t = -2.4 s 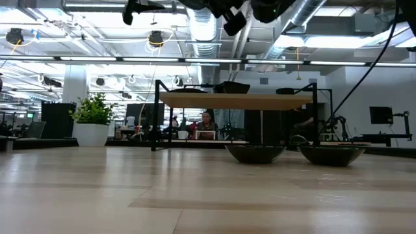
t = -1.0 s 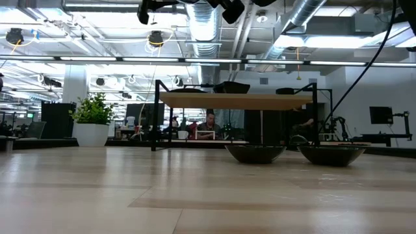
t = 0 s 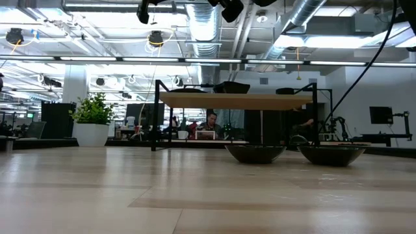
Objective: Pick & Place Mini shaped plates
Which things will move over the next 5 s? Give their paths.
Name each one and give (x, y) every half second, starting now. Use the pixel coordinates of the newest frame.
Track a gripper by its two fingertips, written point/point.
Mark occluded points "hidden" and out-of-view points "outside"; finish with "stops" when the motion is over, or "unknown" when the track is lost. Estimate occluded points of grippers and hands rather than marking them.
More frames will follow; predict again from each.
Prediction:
small black shaped plate: hidden hidden hidden (188, 11) (193, 26) (197, 41) (196, 56) (195, 71) (188, 79) (193, 82) (194, 86)
robot's left gripper: outside outside outside (176, 23)/(176, 23) (192, 42)/(192, 42) (183, 42)/(183, 42) (185, 59)/(185, 59) (183, 69)/(183, 69) (175, 75)/(175, 75) (181, 79)/(181, 79) (182, 83)/(182, 83)
robot's right gripper: outside outside outside outside outside (305, 15)/(308, 17) (333, 8)/(334, 13) (338, 6)/(338, 11) stops

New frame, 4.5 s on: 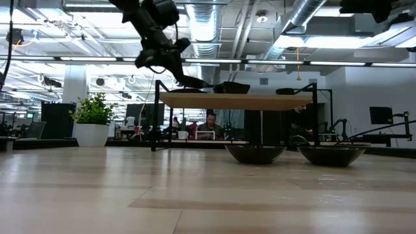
small black shaped plate: (193, 82) (194, 86) (190, 89) (189, 91) stops
robot's left gripper: (181, 79)/(181, 79) (182, 83)/(182, 83) (179, 85)/(179, 85) (177, 86)/(179, 85) (177, 81)/(182, 78) (198, 36)/(205, 31) (210, 58)/(219, 50) (234, 53)/(244, 43) (240, 36)/(249, 25) (261, 76)/(271, 66) (237, 96)/(248, 88)
robot's right gripper: (338, 6)/(338, 11) (339, 5)/(338, 11) (339, 5)/(338, 11) (339, 5)/(338, 11) (339, 5)/(338, 11) (341, 11)/(341, 17) (373, 1)/(369, 10) (372, 26)/(367, 36) (369, 7)/(358, 21) (371, 0)/(360, 14) outside/(362, 11)

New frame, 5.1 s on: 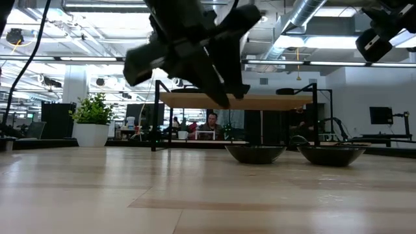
small black shaped plate: (255, 154) (255, 154) (255, 154) (255, 154) (255, 154) (255, 154) (255, 154) (252, 61) (212, 34) (185, 47) (190, 57)
robot's left gripper: (226, 105)/(238, 97) (225, 137)/(237, 129) (228, 141)/(237, 133) (232, 153)/(241, 145) (227, 157)/(237, 149) (232, 165)/(241, 158) (236, 160)/(237, 159) (243, 78)/(243, 78) (180, 12)/(180, 12) (176, 55)/(176, 55) (186, 60)/(186, 60)

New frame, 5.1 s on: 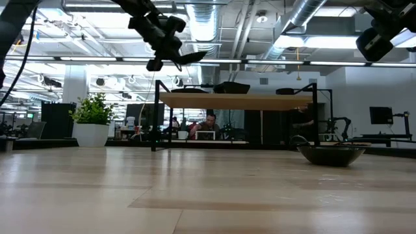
small black shaped plate: (190, 58) (185, 78) (187, 82) (190, 86) (190, 89) stops
robot's left gripper: (181, 63)/(181, 63) (177, 80)/(177, 80) (182, 83)/(182, 83) (183, 89)/(183, 89) (181, 91)/(181, 91) (182, 82)/(185, 79) (203, 22)/(206, 15) (226, 28)/(230, 17) (229, 33)/(234, 21) (220, 40)/(226, 29) (194, 33)/(199, 23)
robot's right gripper: outside/(364, 10) outside/(361, 12) outside/(361, 12) outside/(362, 11) outside/(362, 11) outside/(362, 10) outside/(362, 11) outside/(362, 11) outside/(358, 15) (376, 60)/(373, 73) (359, 117)/(364, 124)

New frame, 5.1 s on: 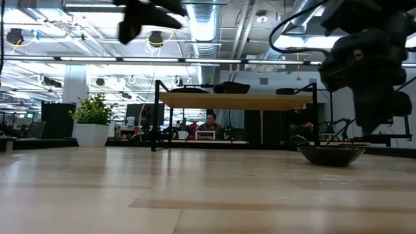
small black shaped plate: (332, 155) (332, 155) (332, 155) (329, 151) (325, 146) (296, 110) (237, 45) (211, 38) (188, 28) stops
robot's left gripper: (183, 27)/(187, 17) (138, 20)/(139, 8) (137, 20)/(138, 8) (138, 18)/(139, 6) (138, 17)/(140, 5) (139, 15)/(140, 3) (146, 26)/(149, 14) (163, 20)/(166, 9) (167, 30)/(172, 18) (168, 33)/(173, 25) (171, 32)/(174, 27)
robot's right gripper: (357, 125)/(362, 132) (340, 140)/(347, 146) (337, 145)/(344, 150) (338, 151)/(342, 154) (338, 153)/(338, 153) (312, 115)/(312, 115) (256, 39)/(256, 39) (229, 36)/(229, 36) (206, 24)/(206, 24) stops

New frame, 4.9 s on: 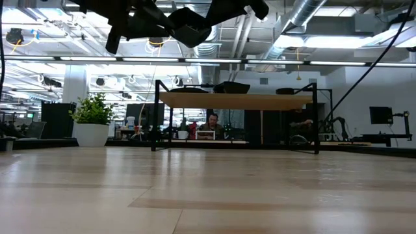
small black shaped plate: (188, 27) (186, 21) (183, 15) (182, 23) (188, 14) (213, 5) (207, 12) (209, 19) (212, 26) (212, 28) (208, 24)
robot's left gripper: (171, 33)/(174, 27) (172, 30)/(173, 29) (174, 25)/(174, 25) (171, 33)/(171, 33) (181, 24)/(181, 24) (206, 10)/(206, 10) (199, 17)/(199, 17) (208, 37)/(208, 37) (208, 36)/(208, 36) (207, 34)/(207, 33) (202, 31)/(203, 31)
robot's right gripper: (207, 23)/(207, 23) (204, 20)/(204, 20) (197, 7)/(206, 13) (270, 21)/(275, 24) (317, 45)/(318, 48) (344, 22)/(342, 29) (361, 17)/(356, 25) (368, 23)/(362, 30) stops

